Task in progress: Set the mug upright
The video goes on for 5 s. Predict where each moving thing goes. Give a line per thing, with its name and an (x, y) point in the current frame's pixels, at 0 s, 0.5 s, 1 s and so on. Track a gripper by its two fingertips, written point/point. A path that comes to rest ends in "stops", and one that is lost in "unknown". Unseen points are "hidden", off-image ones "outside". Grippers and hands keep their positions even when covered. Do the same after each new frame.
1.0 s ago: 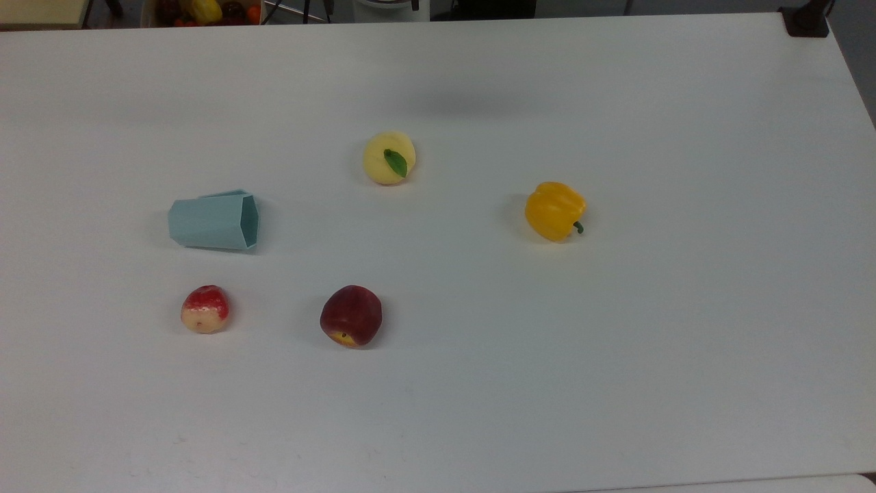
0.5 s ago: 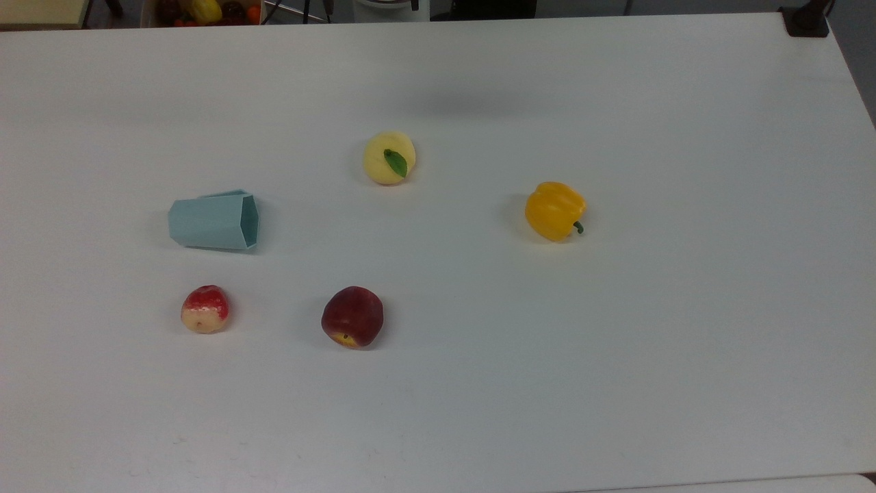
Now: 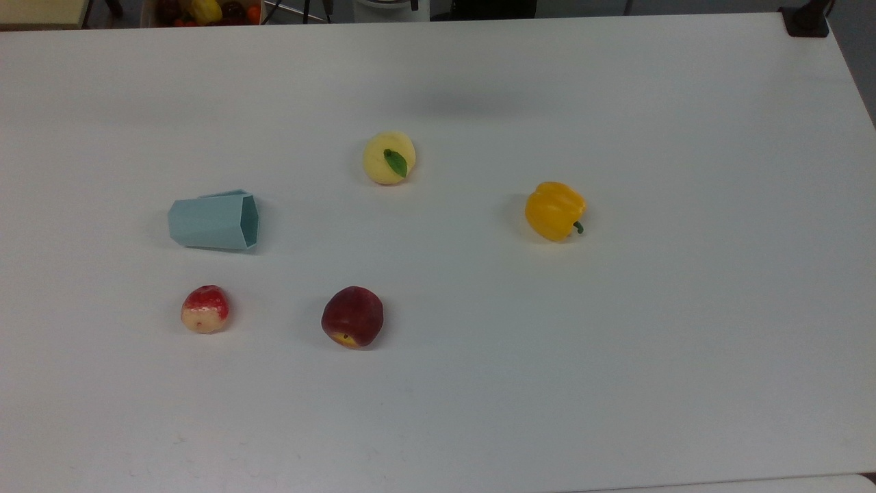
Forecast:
light blue faceted mug: (215, 222) (215, 222) (215, 222) (215, 222) (215, 222) (215, 222) (215, 222) (215, 222) (217, 216) (231, 210) (297, 204)
gripper: (333, 11)/(410, 7) (330, 11)/(407, 7) (329, 12)/(406, 9) (298, 61)/(375, 65) (259, 113)/(330, 132) (242, 177)/(304, 201) (204, 198)/(261, 223) (191, 200)/(240, 225) (191, 207)/(201, 213) (202, 204)/(206, 207) (272, 200)/(276, 201)

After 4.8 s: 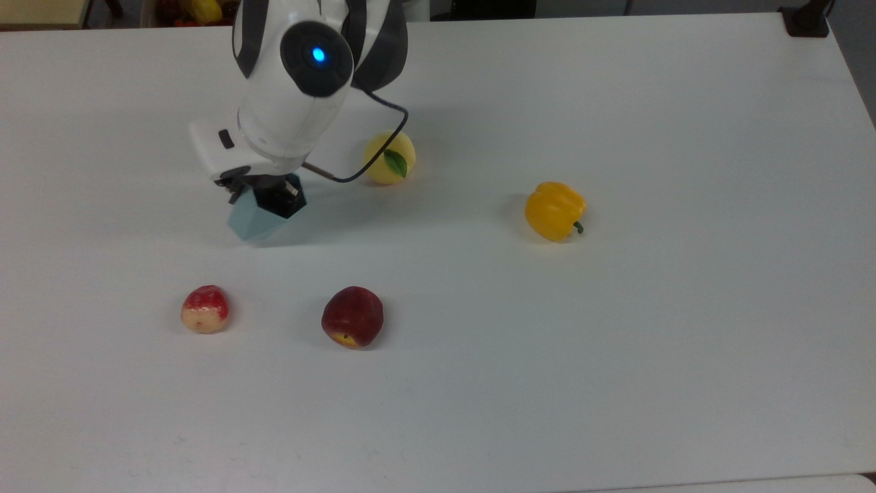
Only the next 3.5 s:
light blue faceted mug: (263, 205) (354, 203) (411, 211) (426, 224) (430, 231) stops
gripper: (238, 200)/(243, 202) (341, 206)/(346, 207) (387, 221)/(391, 221) (402, 237)/(407, 236) (401, 241)/(438, 233) (379, 158)/(452, 145) (372, 2)/(450, 4) outside

